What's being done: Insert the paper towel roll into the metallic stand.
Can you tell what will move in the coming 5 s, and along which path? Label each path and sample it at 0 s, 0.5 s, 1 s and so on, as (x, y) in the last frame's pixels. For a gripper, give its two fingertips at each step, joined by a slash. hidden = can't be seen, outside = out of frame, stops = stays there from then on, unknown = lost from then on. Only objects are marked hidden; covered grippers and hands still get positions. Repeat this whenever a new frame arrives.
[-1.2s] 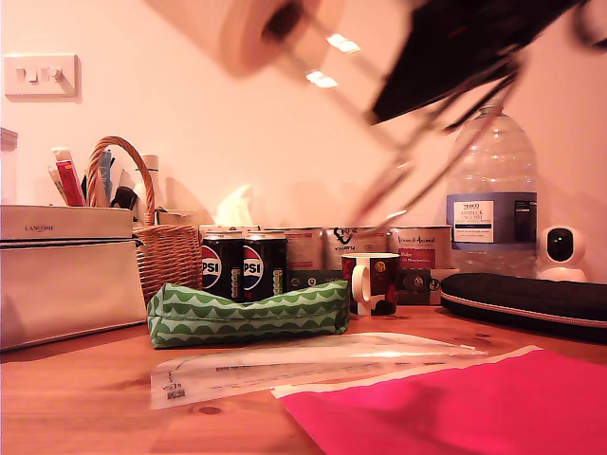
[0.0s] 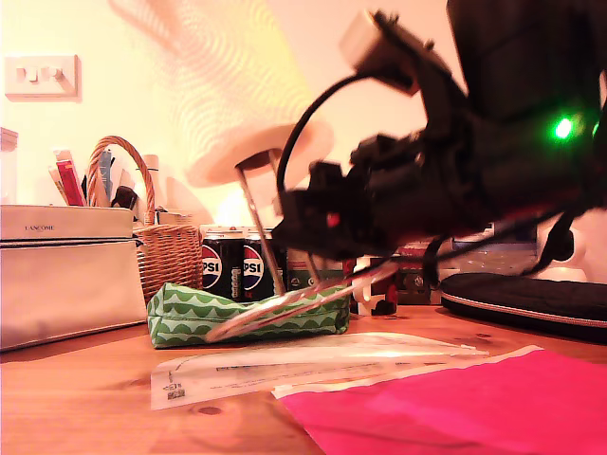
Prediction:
white paper towel roll: (209, 62) (222, 79) (233, 94) (237, 100) (235, 101) (237, 104) (249, 107) (273, 139) (290, 198) (297, 237) (299, 246)
metal wire towel stand: (258, 183) (262, 205) (265, 224) (266, 227) (267, 226) (269, 226) (277, 227) (287, 230) (292, 233) stops
left gripper: outside outside outside outside outside outside outside (286, 42)/(297, 35) (286, 41)/(296, 33) (270, 44)/(284, 31) (247, 39)/(262, 25)
right gripper: (272, 238)/(275, 229) (269, 280)/(273, 270) (267, 321)/(272, 309) (269, 349)/(278, 333) (280, 343)/(290, 329) (310, 326)/(318, 312) (375, 236)/(376, 226) (433, 186)/(425, 175) (449, 185)/(439, 172) (451, 185)/(441, 172) (481, 168)/(473, 156)

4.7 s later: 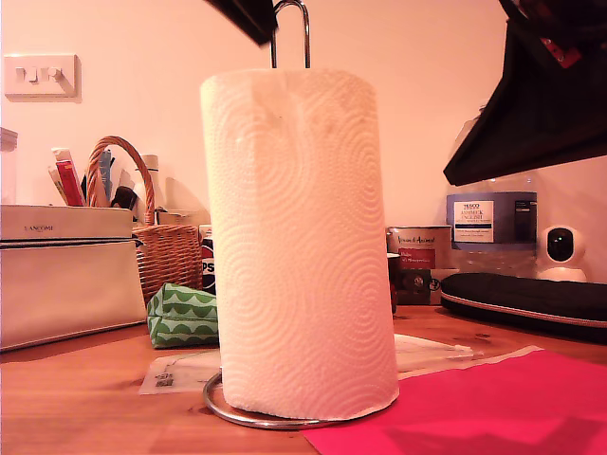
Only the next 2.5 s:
left gripper: (260, 46)/(276, 30) (239, 35)/(252, 22) (218, 23)/(229, 13) (131, 58)/(140, 48) (62, 85)/(68, 75) outside
right gripper: (452, 186)/(443, 173) (500, 157)/(493, 146) (548, 128)/(543, 118) (555, 98)/(550, 88) (564, 79)/(559, 69) (578, 99)/(572, 89)

